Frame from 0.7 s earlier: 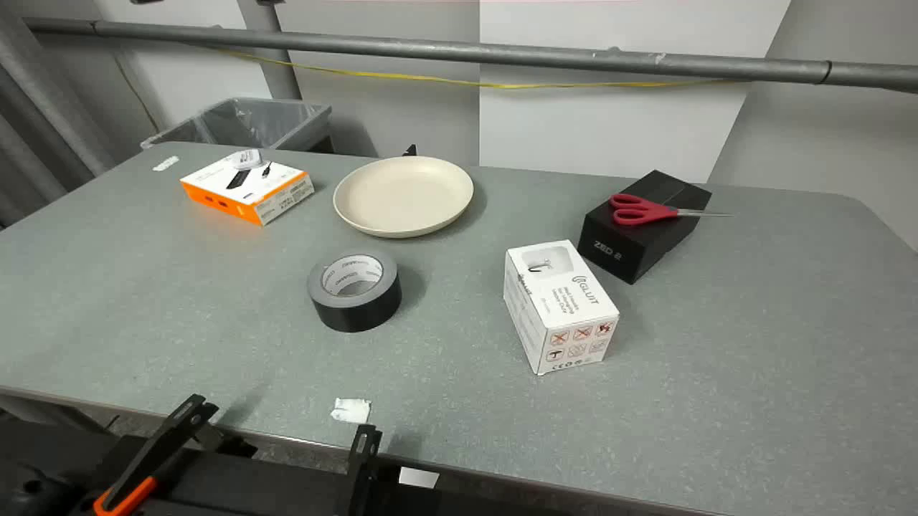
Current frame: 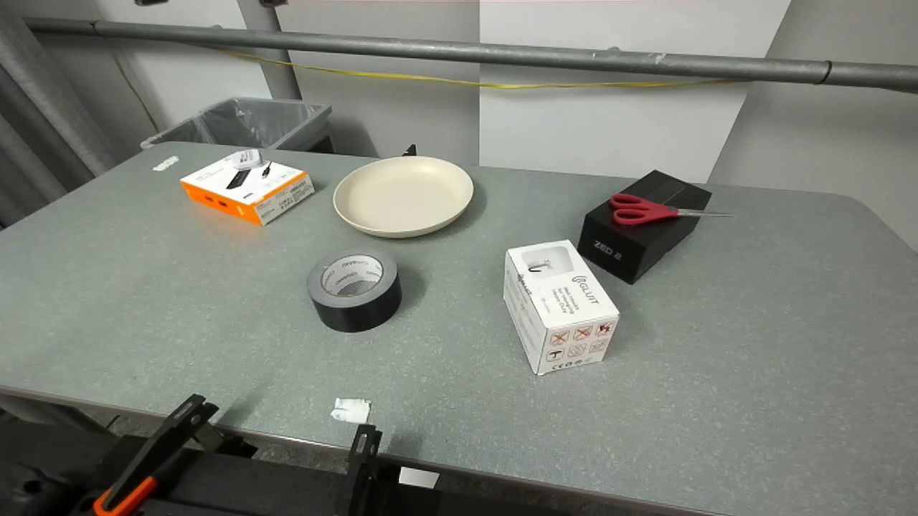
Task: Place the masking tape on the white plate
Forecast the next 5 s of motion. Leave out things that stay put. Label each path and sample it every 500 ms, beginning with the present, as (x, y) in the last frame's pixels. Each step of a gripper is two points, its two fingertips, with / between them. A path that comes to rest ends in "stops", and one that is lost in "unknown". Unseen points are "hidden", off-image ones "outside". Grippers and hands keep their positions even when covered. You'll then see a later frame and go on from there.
black tape roll: (354, 292) (354, 292) (354, 292) (354, 292) (355, 288) (357, 277) (359, 265) (368, 242) (386, 204) (404, 166) (411, 174)
black two-finger gripper: outside (308, 193)/(394, 202) (314, 202)/(398, 211) (330, 231)/(405, 243) (348, 258)/(409, 270) (361, 261)/(405, 270) (374, 265)/(401, 271) (389, 249)/(406, 253) (405, 212)/(421, 215) (421, 174)/(435, 177) (426, 183)/(440, 186)

